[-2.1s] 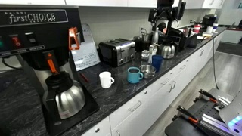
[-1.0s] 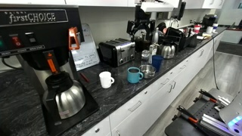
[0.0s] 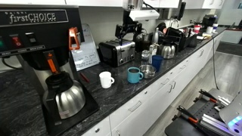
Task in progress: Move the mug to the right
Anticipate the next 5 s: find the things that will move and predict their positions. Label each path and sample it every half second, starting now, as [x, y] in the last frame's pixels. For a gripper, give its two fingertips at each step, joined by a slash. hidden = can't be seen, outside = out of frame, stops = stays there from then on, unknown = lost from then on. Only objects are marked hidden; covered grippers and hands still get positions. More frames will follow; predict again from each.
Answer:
white mug: [106, 80] [106, 80] [106, 80] [106, 80] [106, 80] [106, 80] [106, 80] [106, 80] [105, 77] [103, 75] [106, 63]
gripper: [133, 41]/[121, 44] [122, 48]/[112, 53] [122, 48]/[112, 53] [114, 56]/[105, 62] [109, 63]/[101, 70] [110, 64]/[102, 71] [112, 67]/[104, 74] [112, 71]/[106, 76] [110, 76]/[109, 77] [106, 72]/[106, 72] [108, 60]/[108, 60]

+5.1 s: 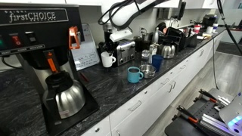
white mug: [108, 59] [115, 49] [116, 49] [124, 44] [132, 40] [136, 39] [139, 38] [147, 36] [155, 34] [158, 34] [160, 34]
gripper: [111, 56]/[111, 56] [119, 46]/[119, 46] [120, 46]/[120, 46] [124, 44]/[124, 44] [138, 37]/[137, 37] [140, 36]/[139, 36] [142, 36]/[141, 36] [152, 34]/[151, 34] [160, 32]/[160, 32] [161, 32]/[160, 32] [164, 32]/[164, 32]

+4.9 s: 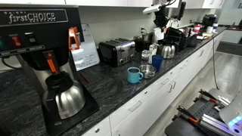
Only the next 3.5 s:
white mug: [159, 34] [168, 39] [168, 47] [167, 54] [165, 61] [164, 61] stops
gripper: [163, 32]/[162, 32] [172, 36]/[172, 36] [172, 47]/[172, 47] [170, 55]/[170, 55] [167, 60]/[167, 60] [165, 60]/[165, 60] [166, 60]/[163, 59] [166, 54]/[160, 52]

